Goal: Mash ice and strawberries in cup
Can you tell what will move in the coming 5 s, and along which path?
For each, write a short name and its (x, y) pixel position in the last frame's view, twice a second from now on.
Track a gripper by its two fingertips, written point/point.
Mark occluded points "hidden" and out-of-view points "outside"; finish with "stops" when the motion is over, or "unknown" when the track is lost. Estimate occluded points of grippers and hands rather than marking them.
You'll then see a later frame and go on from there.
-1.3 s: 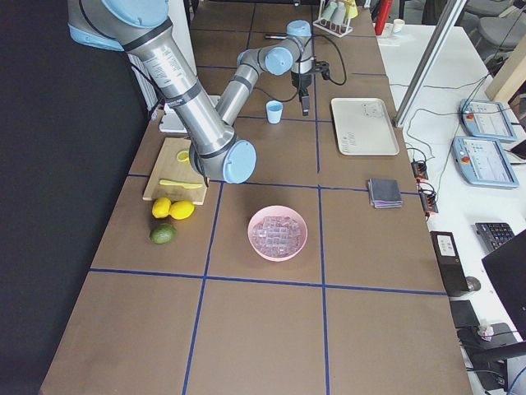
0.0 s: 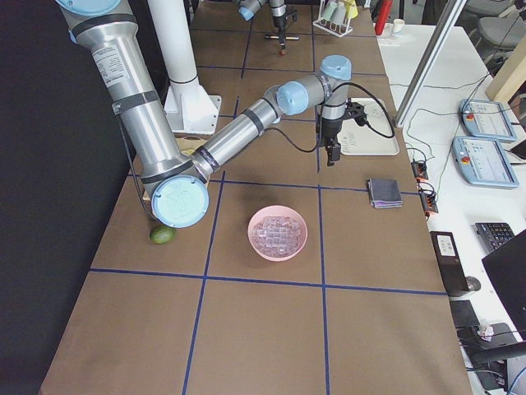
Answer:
red strawberry: (282, 52) (282, 52) (282, 52) (282, 52) (282, 50) (284, 50) (288, 57) (284, 73) (279, 89) (275, 103) hidden
robot's left gripper: (283, 43)/(282, 50) (281, 48)/(280, 55) (282, 50)/(280, 57) (282, 51)/(281, 57) (281, 52)/(280, 55) (286, 48)/(286, 51) (286, 58)/(287, 60) (284, 78)/(285, 81) (280, 97)/(281, 100) (274, 102)/(276, 105) (274, 101)/(275, 105)
robot's right gripper: (321, 149)/(330, 167) (322, 153)/(330, 172) (322, 153)/(331, 172) (322, 153)/(330, 172) (322, 154)/(330, 173) (324, 175)/(332, 197) (316, 223)/(324, 250) (296, 243)/(304, 272) stops

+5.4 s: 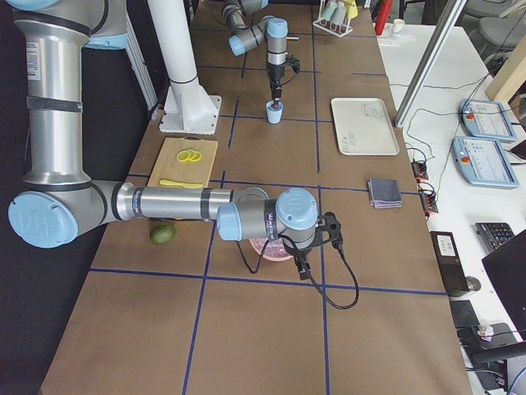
robot's left gripper: (273, 101)/(275, 105) (273, 94)/(276, 103) (278, 73)/(280, 83) (291, 46)/(291, 55) (300, 20)/(298, 28) (293, 13)/(290, 21) (290, 20)/(289, 27) (289, 27)/(290, 34) (287, 33)/(288, 41) stops
robot's right gripper: (295, 242)/(303, 271) (295, 242)/(302, 271) (294, 247)/(301, 276) (291, 254)/(297, 283) (290, 252)/(296, 281) (291, 250)/(297, 280) stops

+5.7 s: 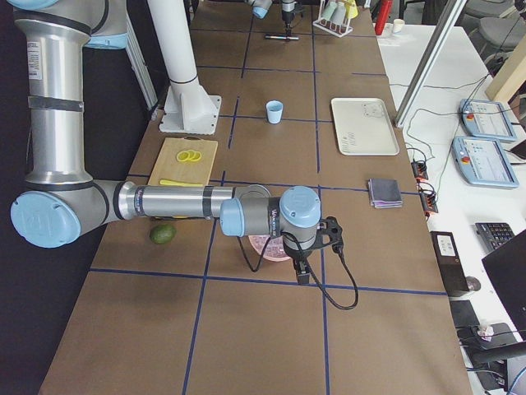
metal muddler with black tip: (282, 37) (282, 37) (289, 29) (298, 19) (306, 12) (304, 26) (302, 39) (294, 51) (282, 61) (271, 71) (272, 75)
robot's left gripper: (286, 37)/(287, 42) (287, 39)/(287, 42) (293, 35)/(292, 37) (306, 23)/(305, 25) (313, 9)/(310, 10) (310, 10)/(307, 11) (307, 38)/(302, 38) (304, 42)/(299, 43) (284, 57)/(279, 58) (276, 65)/(271, 66) (277, 70)/(272, 71)

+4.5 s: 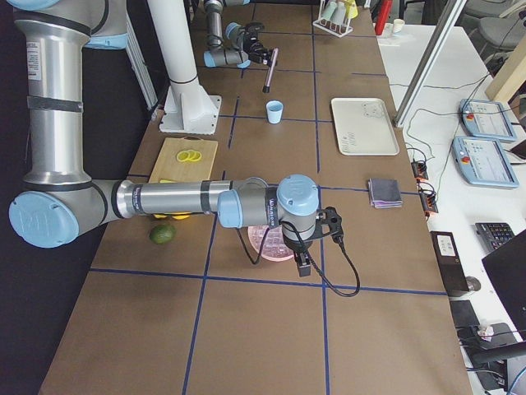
metal muddler with black tip: (270, 71) (272, 74) (274, 78) (276, 81) (279, 84) (280, 89) (280, 92) (283, 89) (287, 83) (291, 78) (298, 68)
robot's left gripper: (276, 64)/(271, 65) (276, 70)/(271, 71) (281, 71)/(276, 72) (283, 74)/(278, 75) (285, 78)/(280, 79) (286, 82)/(281, 83) (286, 85)/(282, 86) (286, 86)/(282, 87) (287, 86)/(282, 88) (294, 77)/(290, 78) (303, 65)/(298, 66)

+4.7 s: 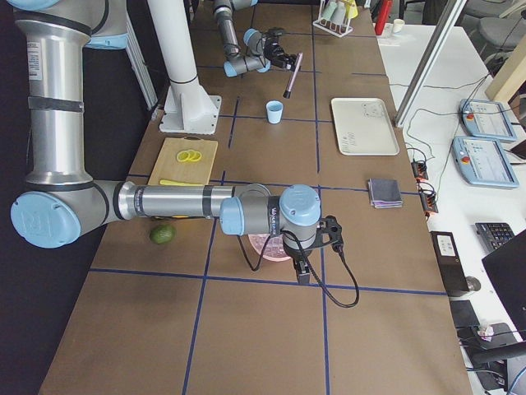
metal muddler with black tip: (293, 75) (302, 62) (310, 50) (309, 38) (300, 29) (293, 30) (287, 30) (285, 30) (285, 32) stops
robot's left gripper: (299, 69)/(295, 71) (307, 64)/(303, 64) (318, 54)/(315, 53) (318, 37)/(317, 36) (305, 30)/(306, 30) (296, 33)/(297, 34) (291, 33)/(291, 35) (289, 32)/(289, 34) (291, 33)/(291, 36) (292, 29)/(292, 35) (293, 25)/(291, 34)

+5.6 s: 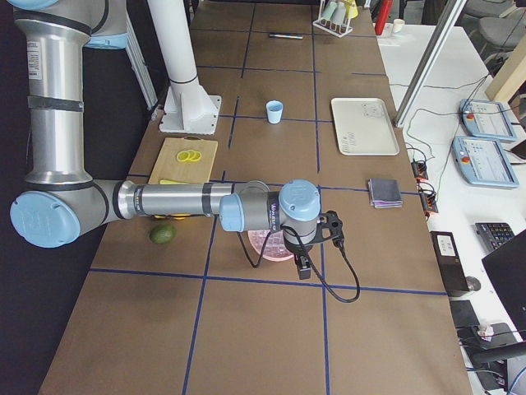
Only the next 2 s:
robot's right gripper: (295, 243)/(302, 272) (294, 245)/(300, 274) (291, 249)/(296, 279) stops

